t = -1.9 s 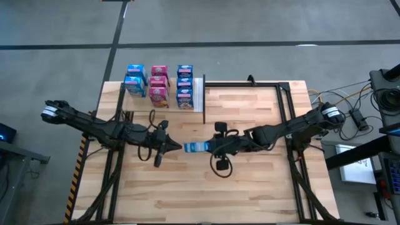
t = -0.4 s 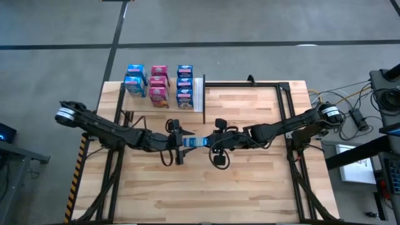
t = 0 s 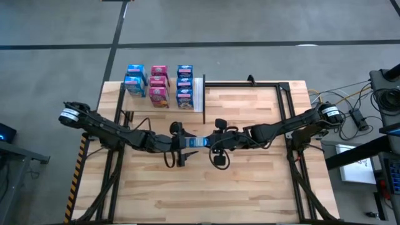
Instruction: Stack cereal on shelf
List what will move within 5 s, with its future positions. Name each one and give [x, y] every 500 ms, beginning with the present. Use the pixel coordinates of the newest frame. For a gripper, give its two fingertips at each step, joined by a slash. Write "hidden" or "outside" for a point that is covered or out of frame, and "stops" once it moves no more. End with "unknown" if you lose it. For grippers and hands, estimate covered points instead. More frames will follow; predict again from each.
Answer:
robot's left gripper: [197, 137]/[198, 151] [197, 139]/[198, 147] [197, 140]/[198, 146] [193, 145]/[193, 152] [190, 143]/[190, 151] [190, 142]/[190, 150] [190, 142]/[190, 150] [190, 142]/[190, 150] [191, 142]/[190, 153] [182, 134]/[182, 150] [193, 138]/[192, 155]
robot's right gripper: [203, 145]/[203, 140] [203, 145]/[203, 140] [203, 147]/[204, 138] [218, 140]/[218, 130] [216, 150]/[215, 140] [201, 155]/[200, 142] [197, 154]/[196, 141] [196, 152]/[195, 141] [196, 152]/[195, 143] [200, 152]/[199, 143] [203, 148]/[202, 140]

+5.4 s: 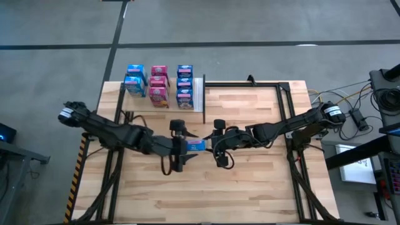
light blue cereal box: [196, 145] [196, 145] [196, 144] [194, 144] [191, 143] [173, 135] [154, 123] [138, 112] [135, 104] [132, 100] [134, 100]
robot's left gripper: [198, 137]/[197, 153] [196, 135]/[196, 150] [196, 137]/[196, 148] [196, 138]/[196, 147] [193, 139]/[193, 146] [180, 134]/[180, 140] [149, 120]/[149, 125] [136, 109]/[137, 115] [129, 99]/[131, 104] [130, 99]/[131, 103] [135, 100]/[137, 104]

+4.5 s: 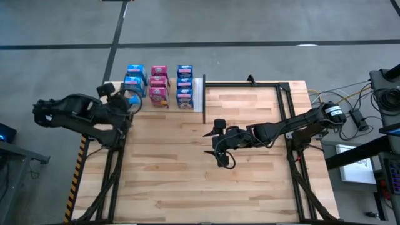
robot's left gripper: [130, 99]/[132, 103] [134, 100]/[136, 104] [136, 99]/[138, 104] [134, 96]/[138, 103] [132, 93]/[137, 100] [132, 93]/[137, 100] [133, 93]/[137, 100] [139, 102]/[143, 110] [138, 112]/[140, 115] [137, 106]/[137, 107] [135, 105]/[135, 105]

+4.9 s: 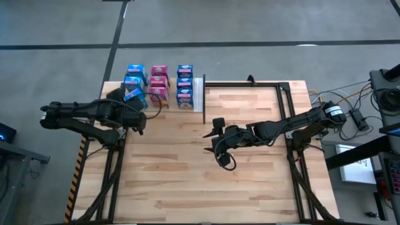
robot's left gripper: [136, 105]/[136, 105] [134, 104]/[134, 104] [133, 107]/[133, 107] [135, 109]/[135, 109] [138, 93]/[138, 93] [131, 94]/[131, 94] [130, 94]/[130, 94] [132, 92]/[132, 92] [137, 89]/[137, 89] stops

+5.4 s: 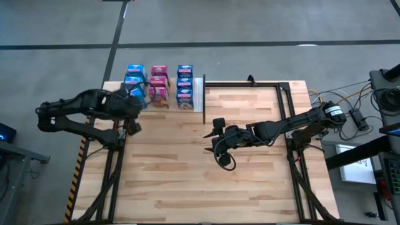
robot's left gripper: [141, 113]/[141, 113] [133, 104]/[133, 104] [132, 105]/[132, 105] [137, 111]/[137, 111] [139, 115]/[139, 115] [136, 110]/[136, 110] [146, 113]/[146, 113] [140, 88]/[140, 88] [135, 92]/[135, 92] [133, 94]/[133, 94] [131, 94]/[131, 94]

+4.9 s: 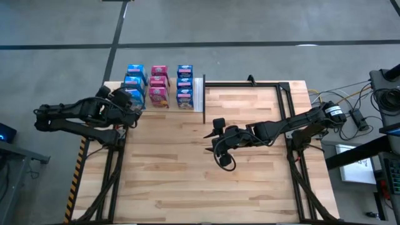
robot's left gripper: [131, 94]/[131, 94] [131, 94]/[131, 94] [138, 96]/[138, 96] [155, 122]/[155, 122] [159, 143]/[159, 143] [161, 160]/[161, 160] [158, 149]/[158, 149] [162, 145]/[162, 145] [161, 145]/[161, 145] [153, 141]/[153, 141] [155, 147]/[155, 147]
robot's right gripper: [205, 148]/[203, 139] [205, 148]/[203, 139] [205, 149]/[204, 140] [207, 147]/[205, 139] [211, 146]/[210, 139] [223, 145]/[223, 140] [238, 141]/[238, 136] [246, 137]/[246, 134] [250, 136]/[250, 133] [255, 135]/[255, 132] [252, 138]/[252, 135]

